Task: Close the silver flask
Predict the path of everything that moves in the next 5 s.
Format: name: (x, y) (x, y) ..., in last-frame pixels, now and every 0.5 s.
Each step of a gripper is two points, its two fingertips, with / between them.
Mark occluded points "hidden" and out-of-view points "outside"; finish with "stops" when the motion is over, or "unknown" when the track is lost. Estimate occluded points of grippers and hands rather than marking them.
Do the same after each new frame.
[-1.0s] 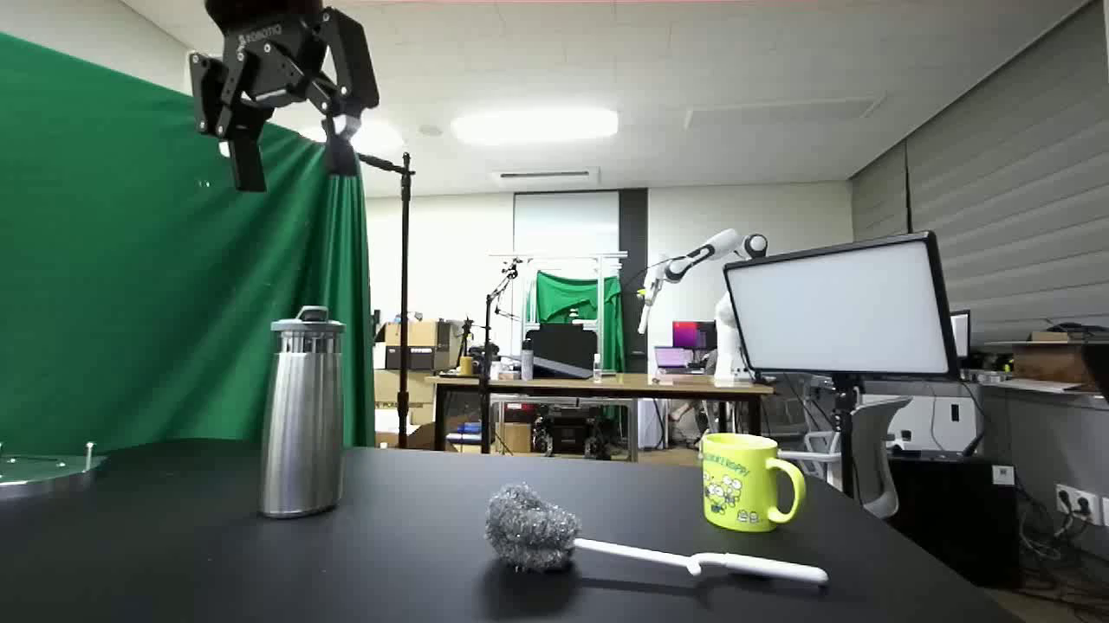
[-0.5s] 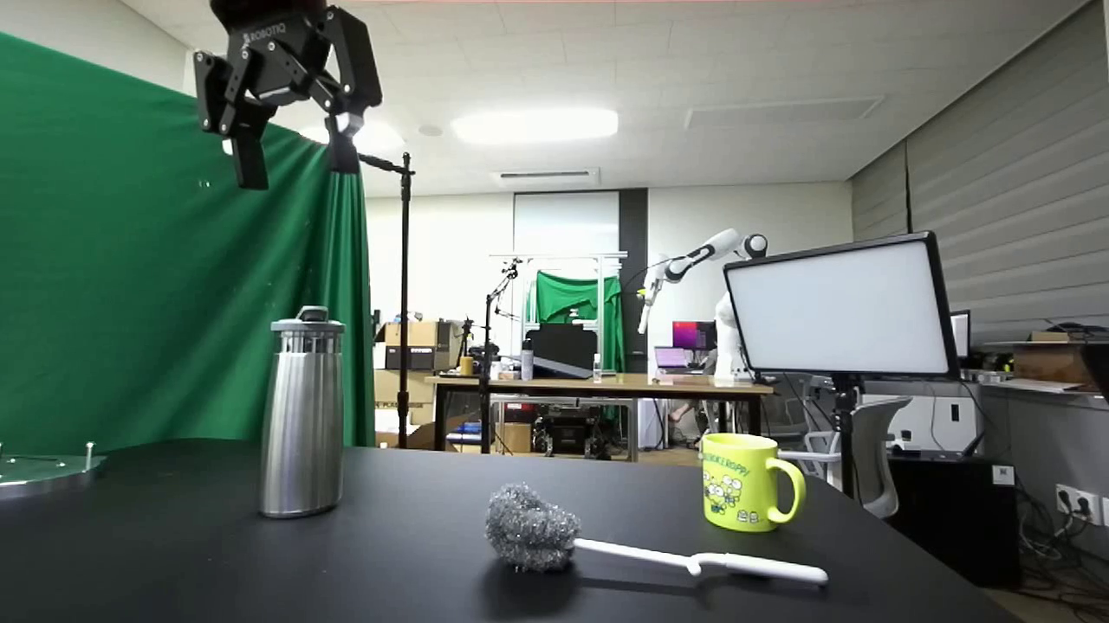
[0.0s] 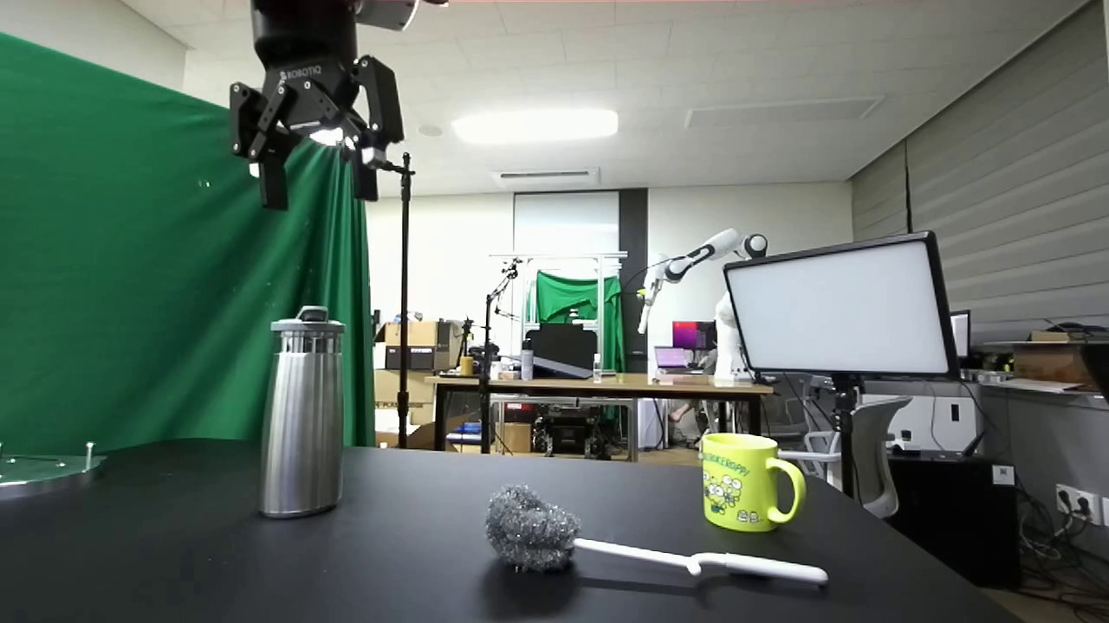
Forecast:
gripper: (364, 200)/(280, 209) (390, 228)/(313, 236) (394, 241)/(321, 248) (385, 261)/(310, 268) (385, 291)/(312, 298) (387, 271)/(318, 278) (384, 293)/(313, 300) (380, 321)/(307, 327) (385, 303)/(314, 309) (395, 265)/(326, 272) (392, 285)/(324, 291)

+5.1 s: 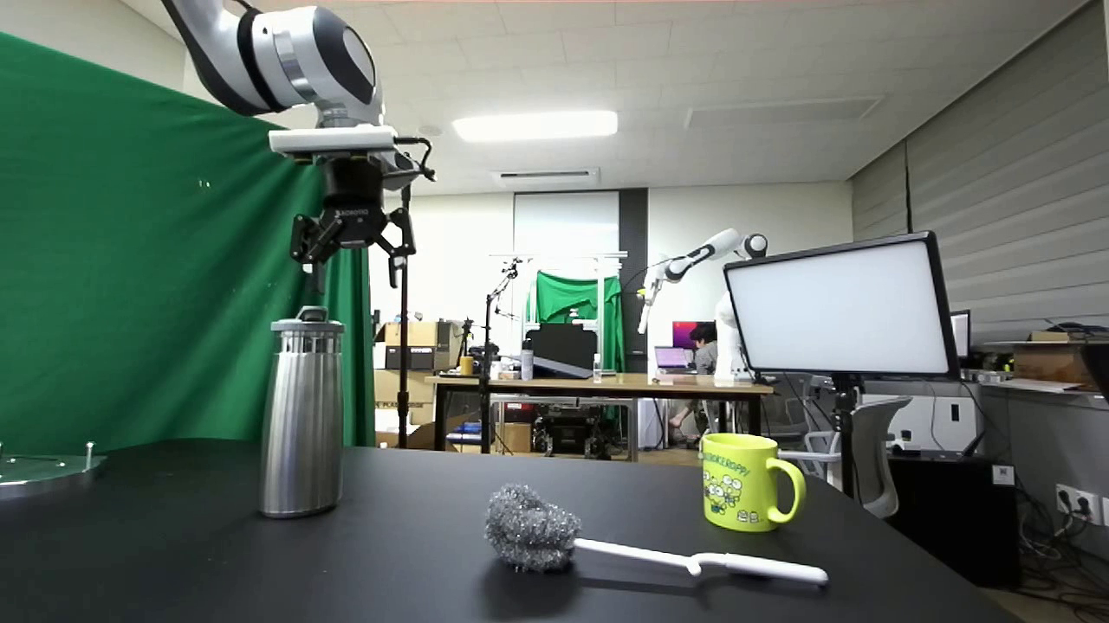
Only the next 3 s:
gripper: (391, 287)/(323, 293) (387, 298)/(319, 303) (387, 298)/(319, 303) (386, 295)/(318, 300) (385, 300)/(316, 304) (383, 327)/(311, 330) (381, 333)/(310, 336)

